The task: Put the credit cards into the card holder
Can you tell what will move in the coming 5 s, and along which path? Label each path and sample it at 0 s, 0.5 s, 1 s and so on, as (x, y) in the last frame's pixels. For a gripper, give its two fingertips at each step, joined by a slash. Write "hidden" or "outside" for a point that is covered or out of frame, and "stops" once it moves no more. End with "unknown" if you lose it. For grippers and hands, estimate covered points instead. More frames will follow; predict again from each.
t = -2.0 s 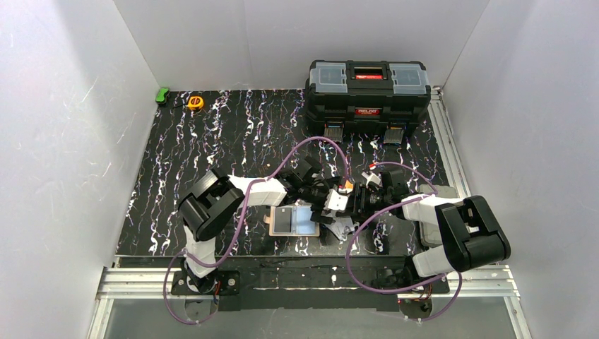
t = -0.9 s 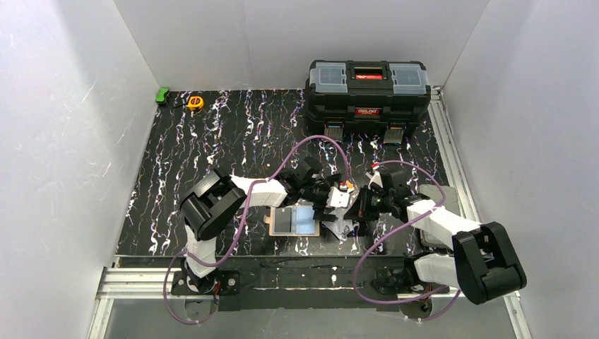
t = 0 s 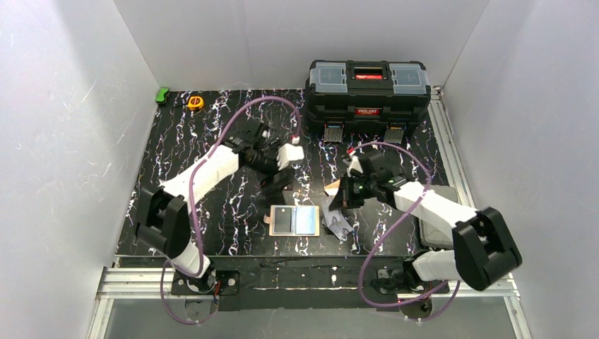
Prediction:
silver credit card: (332, 214) (329, 216) (324, 217) (312, 214) (303, 211) (306, 213) (305, 217) (305, 217) (305, 216) (302, 214) (300, 213)
left gripper: (283, 202)/(268, 199) (280, 210)/(260, 212) (278, 217)/(253, 223) (277, 216)/(252, 222) (272, 214)/(252, 219) (271, 216)/(261, 214) (272, 223)/(261, 224) (272, 224)/(265, 226) (272, 223)/(265, 228) (270, 226)/(266, 231) (268, 229)/(265, 234)
right gripper: (328, 208)/(331, 210) (325, 212)/(327, 214) (320, 215)/(323, 216) (310, 209)/(312, 211) (300, 208)/(303, 210) (303, 209)/(306, 211) (304, 215)/(307, 217) (304, 216)/(307, 218) (303, 216)/(306, 218) (299, 211)/(302, 213) (297, 209)/(300, 211)

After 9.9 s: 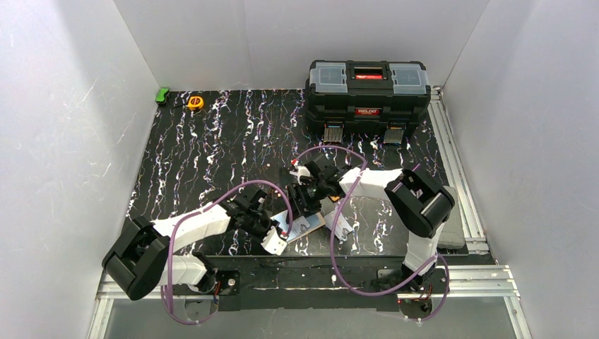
silver credit card: (299, 222) (302, 222) (305, 220) (303, 223) (298, 225) (291, 226) (289, 226) stops
right gripper: (294, 216)/(308, 216) (293, 220)/(307, 216) (293, 222)/(311, 215) (292, 224)/(309, 217) (292, 225)/(306, 220) (292, 226)/(301, 222) (291, 226)/(299, 222) (289, 226)/(298, 222) (288, 226)/(296, 222) (299, 206)/(310, 204) (303, 209)/(321, 213)

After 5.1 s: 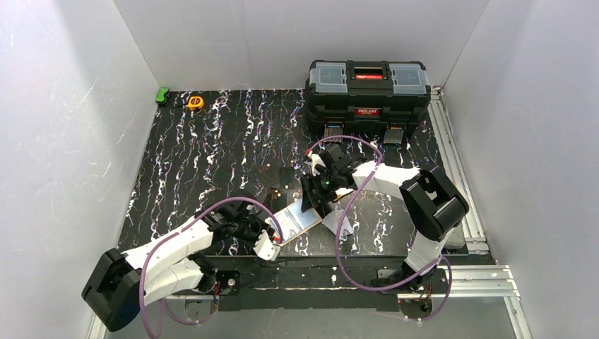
right gripper: (304, 211)/(324, 215) (306, 212)/(322, 219) (302, 211)/(314, 213) (284, 215)/(296, 210) (285, 223)/(298, 218) (305, 206)/(319, 205) (307, 210)/(323, 215) (306, 211)/(321, 217) (299, 213)/(315, 217) (294, 211)/(307, 210) (290, 211)/(301, 212)

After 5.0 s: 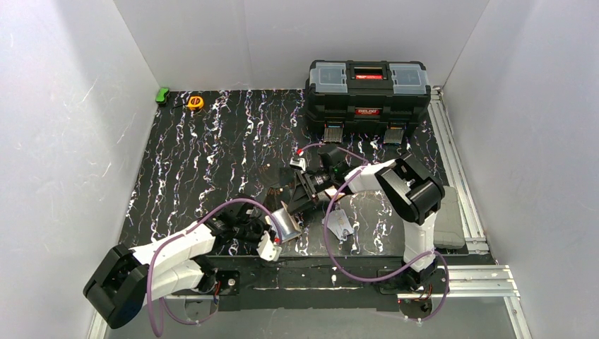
tan card holder with clear sleeves: (284, 224) (285, 224) (287, 223) (288, 222) (287, 222) (287, 225) (286, 226) (287, 225) (286, 222) (275, 210) (276, 218)
black credit card: (275, 199) (275, 199) (275, 199) (275, 198) (275, 198) (275, 198) (275, 198) (275, 198) (275, 196) (274, 185) (274, 185)
right gripper: (289, 211)/(300, 213) (287, 223)/(301, 220) (285, 223)/(300, 218) (290, 218)/(305, 215) (297, 216)/(311, 214) (288, 211)/(300, 207) (287, 213)/(300, 208) (287, 212)/(300, 208) (291, 210)/(303, 208) (309, 203)/(320, 206) (304, 210)/(315, 211)

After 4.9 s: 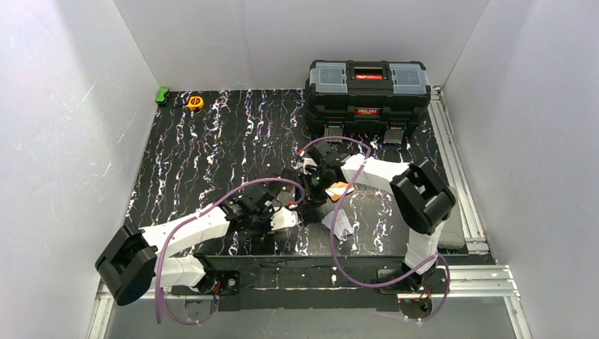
black credit card: (274, 185) (274, 185) (272, 185) hidden (266, 187) (263, 189) (260, 191) stops
left gripper: (277, 220)/(271, 230) (277, 218)/(269, 229) (280, 215)/(266, 228) (275, 207)/(255, 220) (269, 211)/(261, 221) (269, 218)/(263, 226) (272, 226)/(266, 237) (274, 231)/(267, 243) (274, 231)/(267, 243) (271, 230)/(265, 243) (266, 231)/(261, 243)
right gripper: (305, 211)/(316, 213) (300, 207)/(312, 208) (297, 204)/(309, 205) (292, 199)/(303, 196) (294, 204)/(303, 199) (292, 213)/(299, 208) (289, 209)/(296, 204) (289, 203)/(298, 198) (297, 193)/(312, 189) (288, 210)/(305, 203) (289, 218)/(301, 211)

